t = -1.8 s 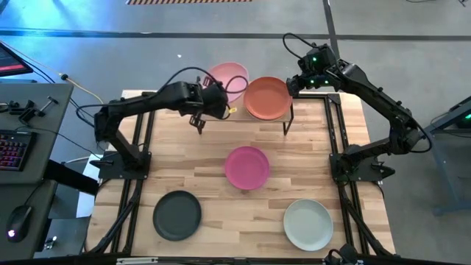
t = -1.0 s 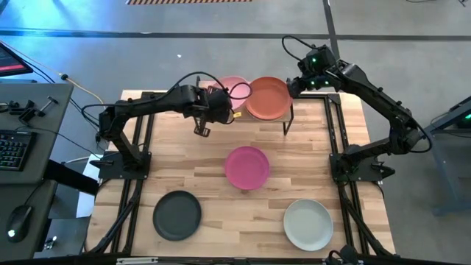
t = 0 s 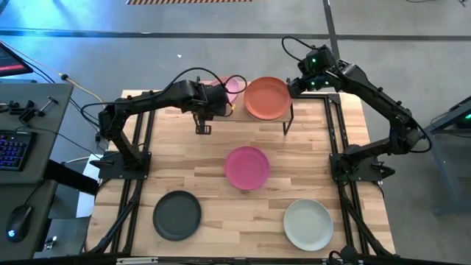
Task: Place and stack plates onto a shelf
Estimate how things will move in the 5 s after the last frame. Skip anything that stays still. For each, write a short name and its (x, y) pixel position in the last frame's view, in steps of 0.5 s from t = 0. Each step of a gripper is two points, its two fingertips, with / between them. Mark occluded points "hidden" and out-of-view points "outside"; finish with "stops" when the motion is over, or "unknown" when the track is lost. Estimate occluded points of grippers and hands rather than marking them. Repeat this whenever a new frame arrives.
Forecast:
black plate: (177, 216) (177, 216) (177, 216) (177, 216) (177, 216) (177, 216) (177, 216) (178, 216) (181, 219) (188, 218) (197, 209)
robot's left gripper: (210, 113)/(209, 114) (208, 110)/(208, 114) (197, 131)/(197, 136) (186, 157)/(186, 162) (173, 173)/(173, 178) (175, 187)/(175, 192) (174, 190)/(174, 194) (174, 191)/(175, 195) (175, 194)/(175, 196) (180, 199)/(180, 199) (190, 189)/(190, 189)
robot's right gripper: (290, 85)/(294, 83) (290, 85)/(294, 83) (291, 89)/(295, 87) (291, 103)/(294, 100) (288, 120)/(292, 117) (285, 132)/(288, 128) stops

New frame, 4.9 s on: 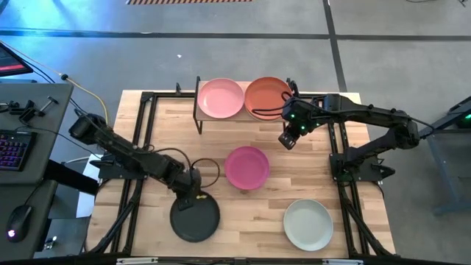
black plate: (195, 216) (206, 179) (218, 142) (220, 103) (220, 87) (220, 89) (220, 91) (220, 94) stops
robot's left gripper: (188, 193)/(188, 193) (201, 169)/(201, 169) (208, 128)/(208, 128) (200, 89)/(200, 89) (200, 74)/(200, 74) (202, 80)/(202, 80) (200, 79)/(201, 80) (197, 78)/(200, 80) (197, 91)/(200, 93) (195, 122)/(197, 126) (193, 134)/(194, 138)
robot's right gripper: (284, 135)/(288, 132) (286, 135)/(290, 131) (288, 128)/(292, 124) (290, 119)/(294, 116) (291, 109)/(295, 106) (292, 107)/(296, 104) (292, 107)/(296, 104) (292, 107)/(296, 104) (290, 118)/(294, 115) (286, 140)/(290, 138) (279, 159)/(283, 158)

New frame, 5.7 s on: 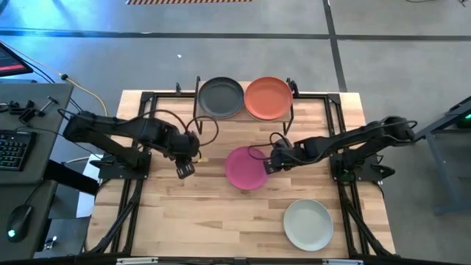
magenta plate: (247, 168) (247, 168) (247, 168) (247, 172) (245, 176) (241, 167) (236, 146) (231, 112) (223, 82) (221, 85) (223, 95)
robot's left gripper: (188, 156)/(189, 160) (196, 161)/(197, 165) (202, 161)/(204, 165) (202, 160)/(204, 164) (203, 160)/(204, 164) (203, 159)/(203, 164) (205, 150)/(203, 155) (203, 135)/(203, 140) (202, 115)/(204, 120) (202, 102)/(205, 106) (200, 98)/(203, 101)
robot's right gripper: (271, 166)/(275, 165) (269, 166)/(273, 165) (266, 167)/(271, 166) (267, 168)/(267, 168) (262, 168)/(262, 168) (257, 155)/(257, 155) (255, 136)/(255, 136) (254, 105)/(254, 105) (245, 64)/(245, 64) (238, 75)/(238, 75) (237, 80)/(237, 80)

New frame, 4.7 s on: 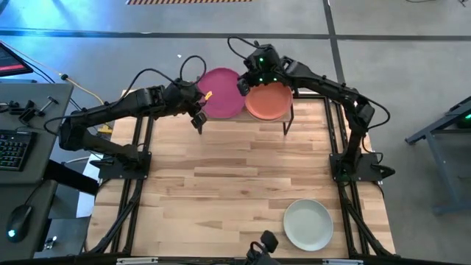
robot's right gripper: (239, 79)/(239, 79) (236, 78)/(236, 78) (235, 76)/(235, 76) (235, 76)/(235, 76) (233, 81)/(233, 81) (234, 79)/(234, 79) (234, 80)/(234, 80) (231, 80)/(231, 80) (232, 80)/(236, 77) (258, 99)/(262, 94) (280, 132)/(284, 126)

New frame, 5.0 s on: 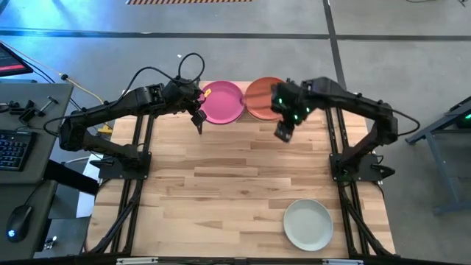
pale grey plate: (308, 225) (308, 225) (308, 225) (308, 225) (308, 225) (306, 225) (301, 226) (296, 227) (283, 216) (272, 207) (258, 185)
robot's left gripper: (200, 97)/(203, 101) (206, 105)/(208, 109) (211, 126)/(212, 130) (212, 139)/(213, 143) (212, 141)/(213, 145) (212, 139)/(213, 143) (212, 134)/(213, 138) (212, 132)/(213, 136) (212, 132)/(213, 137) (211, 134)/(212, 139) (210, 128)/(212, 134)
robot's right gripper: (279, 130)/(283, 124) (286, 158)/(290, 150) (296, 180)/(300, 173) (300, 204)/(303, 197) (301, 204)/(301, 196) (304, 204)/(304, 196) (305, 202)/(305, 201) (303, 205)/(303, 205) (294, 197)/(294, 197) (285, 189)/(285, 189) (274, 174)/(274, 174)

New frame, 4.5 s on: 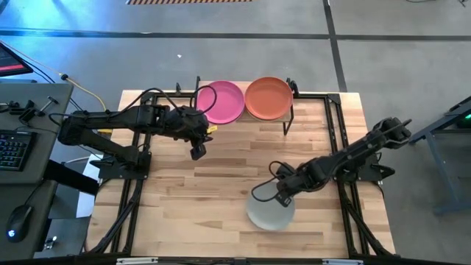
pale grey plate: (271, 206) (257, 183) (246, 158) (246, 127) (246, 112) (244, 112) (243, 111) (238, 109) (233, 106) (228, 100) (222, 94)
robot's left gripper: (211, 134)/(212, 138) (210, 127)/(212, 134) (209, 116)/(213, 121) (212, 101)/(217, 105) (220, 103)/(224, 107) (225, 105)/(229, 108) (225, 103)/(225, 103) (225, 104)/(225, 104) (216, 93)/(216, 93) (208, 81)/(208, 81) (203, 82)/(204, 83)
robot's right gripper: (285, 188)/(285, 188) (273, 173)/(273, 173) (266, 144)/(266, 144) (267, 112)/(267, 112) (267, 102)/(267, 102) (266, 101)/(266, 101) (265, 103)/(265, 103) (261, 101)/(264, 99) (263, 90)/(269, 86) (268, 86)/(273, 83) (270, 84)/(275, 80)

